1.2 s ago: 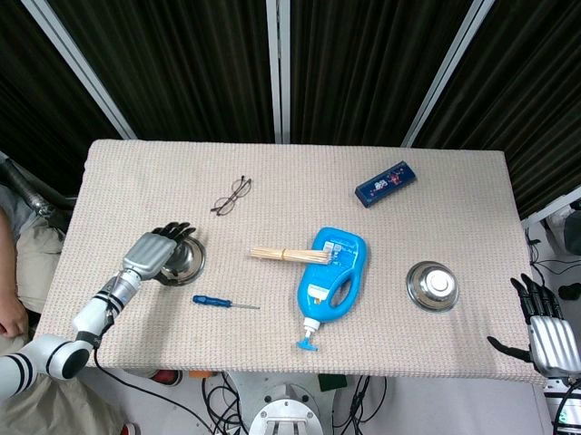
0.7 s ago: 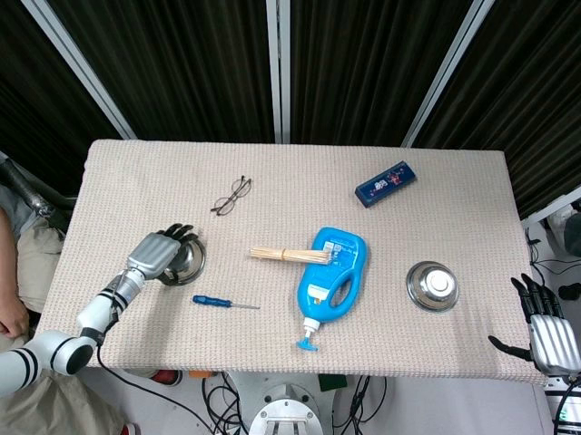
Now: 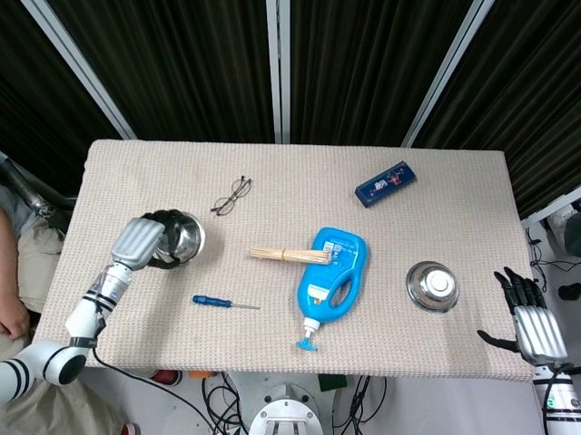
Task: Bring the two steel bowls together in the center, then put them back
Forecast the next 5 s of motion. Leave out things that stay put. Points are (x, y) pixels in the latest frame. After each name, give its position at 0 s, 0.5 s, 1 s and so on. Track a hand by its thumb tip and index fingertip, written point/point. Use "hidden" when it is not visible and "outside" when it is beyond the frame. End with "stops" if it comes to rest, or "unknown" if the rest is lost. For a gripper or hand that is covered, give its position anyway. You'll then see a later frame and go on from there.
steel bowl: (179, 238) (149, 225) (143, 228) (144, 228) (147, 225) (174, 222) (235, 226) (263, 221) (270, 218) (257, 214) (208, 215)
steel bowl: (432, 286) (432, 286) (432, 286) (432, 285) (430, 278) (401, 241) (337, 217) (301, 218) (295, 217) (309, 210) (359, 218)
left robot hand: (177, 264)/(184, 218) (157, 253)/(150, 199) (149, 258)/(143, 202) (151, 257)/(145, 201) (154, 255)/(148, 198) (180, 255)/(176, 192) (238, 261)/(241, 192) (265, 255)/(264, 190) (273, 253)/(270, 188) (260, 250)/(256, 185) (213, 247)/(207, 189)
right robot hand: (478, 332)/(495, 272) (450, 313)/(450, 260) (437, 303)/(426, 259) (434, 305)/(424, 265) (429, 297)/(426, 255) (399, 265)/(404, 217) (341, 243)/(343, 193) (309, 241)/(306, 192) (302, 237)/(295, 191) (318, 231)/(310, 184) (367, 242)/(363, 193)

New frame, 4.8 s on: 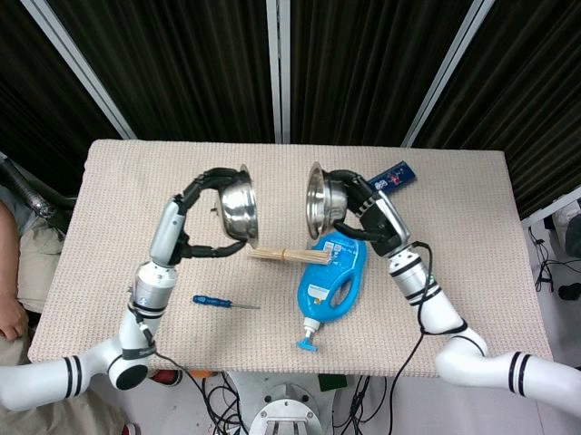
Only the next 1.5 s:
steel bowl: (239, 207) (163, 227) (182, 256) (184, 258)
steel bowl: (325, 201) (411, 243) (446, 290) (433, 287)
left robot hand: (244, 243)/(236, 179) (166, 254)/(163, 205) (179, 278)/(192, 237) (174, 280)/(191, 225)
right robot hand: (335, 225)/(329, 177) (415, 267)/(416, 217) (446, 311)/(446, 266) (448, 307)/(450, 251)

